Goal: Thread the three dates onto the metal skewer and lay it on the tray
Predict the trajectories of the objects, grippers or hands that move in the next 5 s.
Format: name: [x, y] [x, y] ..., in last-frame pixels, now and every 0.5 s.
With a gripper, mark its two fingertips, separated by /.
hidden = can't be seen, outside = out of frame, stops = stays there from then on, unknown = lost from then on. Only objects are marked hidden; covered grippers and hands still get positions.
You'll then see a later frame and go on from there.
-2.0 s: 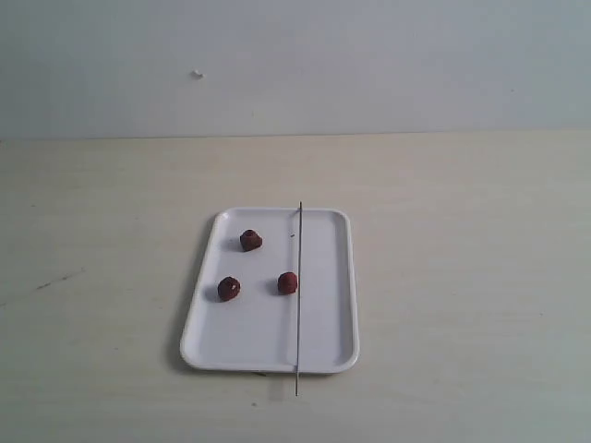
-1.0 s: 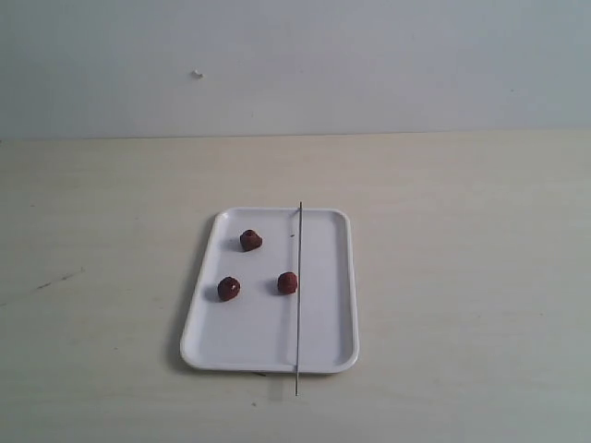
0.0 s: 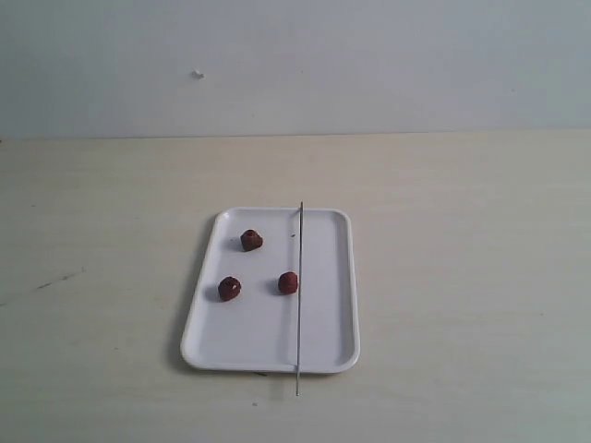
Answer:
thin metal skewer: [299, 298] [299, 298] [299, 298] [299, 298] [299, 298] [299, 298] [299, 298] [299, 298] [298, 298] [296, 296] [314, 282]
robot's right gripper: outside [570, 57]/[571, 57] [481, 326]/[481, 325] [376, 326]/[376, 326] [300, 323]/[300, 323] [291, 329]/[294, 329] [260, 318]/[296, 315] [278, 347]/[313, 344] [288, 354]/[317, 351] [292, 350]/[296, 350] [318, 336]/[321, 336]

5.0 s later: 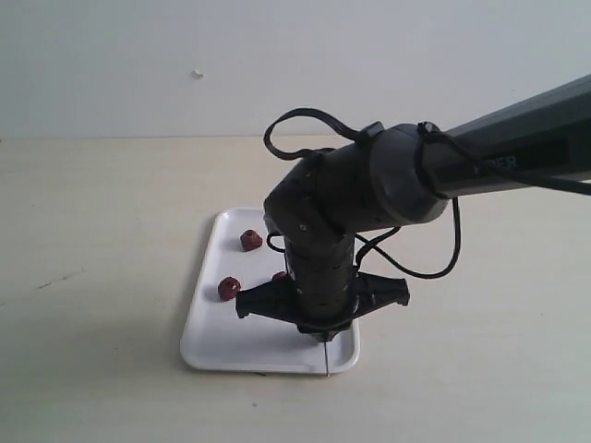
thin metal skewer: [314, 282] [355, 181] [378, 129] [401, 77] [413, 56] [417, 55] [470, 48] [467, 46] [457, 50] [449, 52] [447, 49]
robot's left gripper: outside outside outside outside outside outside [140, 206]/[141, 206] [231, 192]/[231, 192] [247, 220]/[277, 224] [242, 227]/[274, 231] [238, 240]/[269, 246]
robot's right gripper: [318, 336]/[321, 336] [377, 237]/[379, 236] [433, 111]/[435, 109] [452, 94]/[454, 93] [438, 89]/[439, 87] [437, 88]/[439, 87] [493, 84]/[495, 83] [490, 85]/[491, 84] [476, 93]/[478, 92] [474, 92]/[475, 91] [472, 90]/[473, 89]

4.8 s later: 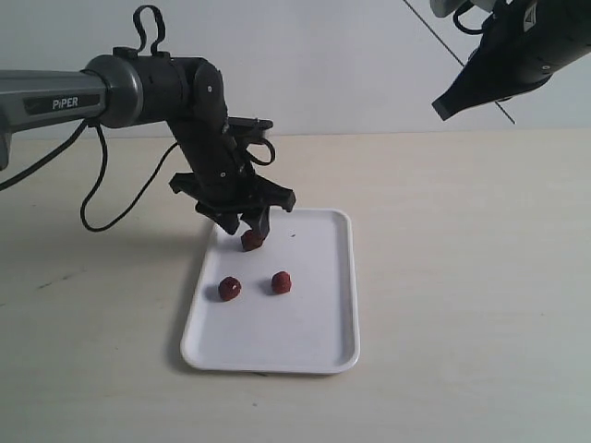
thin metal skewer: [447, 50] [446, 49] [446, 48] [440, 52] [394, 72] [367, 125] [342, 167] [323, 164] [306, 160] [296, 153] [285, 139]
dark red date: [251, 240] [251, 240] [251, 241] [247, 229] [225, 165] [204, 147] [188, 130] [195, 122] [200, 114] [200, 107] [205, 99]
robot's left gripper: [236, 231]/[267, 237] [239, 242]/[270, 248] [246, 241]/[265, 245] [245, 241]/[263, 244] [226, 170]/[239, 160] [188, 137]/[198, 125] [188, 137]/[198, 124] [193, 135]/[203, 123] [204, 120]/[212, 106] [206, 112]/[214, 97] [211, 91]/[217, 75]
robot's right gripper: [472, 90]/[473, 89] [471, 90]/[472, 89] [471, 90]/[472, 89] [470, 88]/[472, 87] [443, 122]/[444, 121] [420, 171]/[420, 170] [405, 206]/[405, 205] [386, 214]/[387, 213] [382, 204]/[382, 203] [366, 197]/[366, 196] [346, 178]/[346, 177]

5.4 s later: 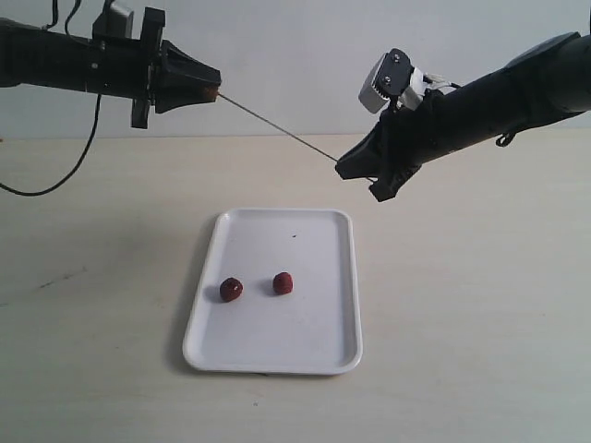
thin metal skewer: [277, 127] [280, 122] [279, 116] [277, 112] [286, 110] [306, 109] [323, 104] [333, 94] [341, 86] stops
dark red date: [210, 92] [248, 104] [259, 107] [264, 107] [277, 107] [297, 104] [312, 98] [322, 87] [330, 78] stops
robot's left gripper: [219, 95]/[225, 79] [256, 108]/[262, 92] [265, 108]/[272, 93] [268, 113]/[279, 92] [262, 122]/[278, 94] [220, 111]/[234, 82] [213, 190]/[234, 192] [233, 230]/[244, 254] [213, 271]/[202, 305] [224, 266]/[202, 310] [242, 257]/[218, 302]
robot's right gripper: [336, 171]/[337, 170] [334, 166]/[334, 165] [334, 160]/[334, 159] [331, 157]/[332, 156] [338, 151]/[338, 150] [347, 147]/[348, 147] [378, 130]/[379, 129] stops

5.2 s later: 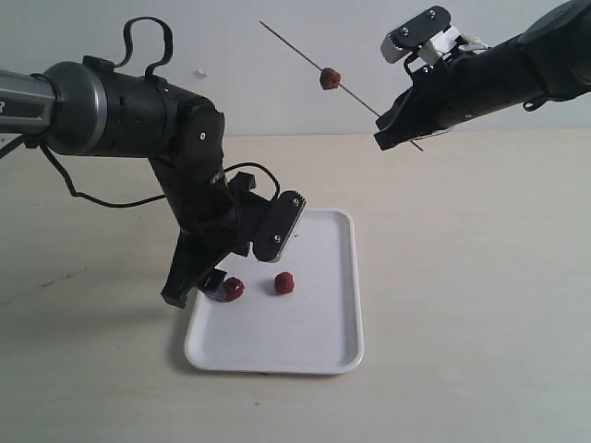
thin metal skewer: [341, 86] [341, 86] [341, 86] [341, 86] [340, 101] [337, 121] [329, 143] [335, 135] [331, 143] [327, 151] [324, 150]
dark red date: [330, 78] [330, 78] [330, 78] [330, 78] [327, 95] [323, 117] [319, 141] [326, 135] [324, 143] [322, 152] [320, 151]
dark red date: [231, 289] [231, 289] [232, 289] [234, 289] [229, 233] [214, 161] [172, 97] [157, 91] [169, 90] [180, 90] [184, 90]
robot's left gripper: [243, 256]/[219, 300] [245, 274]/[220, 317] [244, 277]/[226, 307] [242, 281]/[229, 302] [245, 280]/[237, 298] [214, 158]/[219, 171] [173, 100]/[177, 105] [161, 97]/[165, 101] [186, 103]/[190, 106] [188, 98]/[192, 101] [188, 97]/[193, 99]
robot's right gripper: [379, 128]/[380, 127] [379, 128]/[380, 127] [379, 128]/[380, 127] [379, 127]/[379, 127] [378, 127]/[379, 127] [387, 160]/[388, 159] [378, 173]/[379, 172] [401, 181]/[401, 180] [396, 186]/[396, 185] stops

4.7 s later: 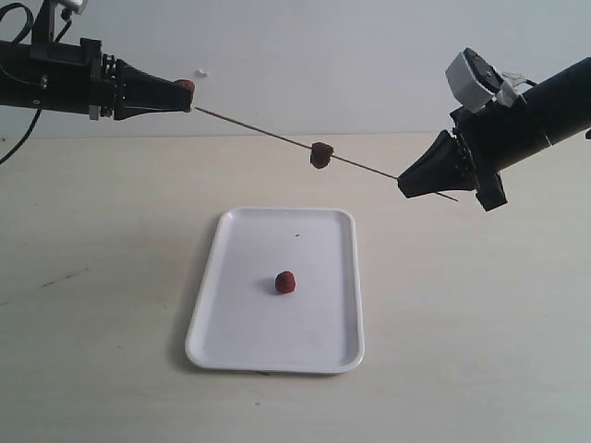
thin metal skewer: [326, 154] [322, 147] [317, 144] [314, 149] [314, 153] [316, 154] [316, 153] [314, 150] [309, 144] [301, 134] [292, 124]
dark red date: [321, 155] [318, 149] [314, 146] [310, 151] [309, 155] [312, 156] [312, 154] [311, 151] [307, 146] [297, 135] [287, 123]
dark red date: [184, 90] [184, 90] [184, 90] [184, 90] [184, 90] [184, 90] [184, 90] [184, 88] [187, 85] [196, 80] [204, 75]
robot's left gripper: [188, 97]/[193, 99] [188, 97]/[193, 99] [188, 97]/[193, 99] [188, 97]/[193, 99] [189, 98]/[193, 100] [189, 98]/[193, 100] [189, 96]/[193, 98] [189, 94]/[193, 96] [189, 95]/[193, 97] [204, 98]/[209, 100] [213, 85]/[217, 86]
robot's right gripper: [399, 190]/[399, 189] [396, 185]/[396, 184] [383, 188]/[383, 187] [381, 192]/[381, 191] [384, 199]/[384, 198] [386, 200]/[386, 199] [382, 193]/[382, 192] [385, 192]/[385, 191] [380, 193]/[380, 192] [364, 178]/[364, 177] [358, 166]/[358, 165]

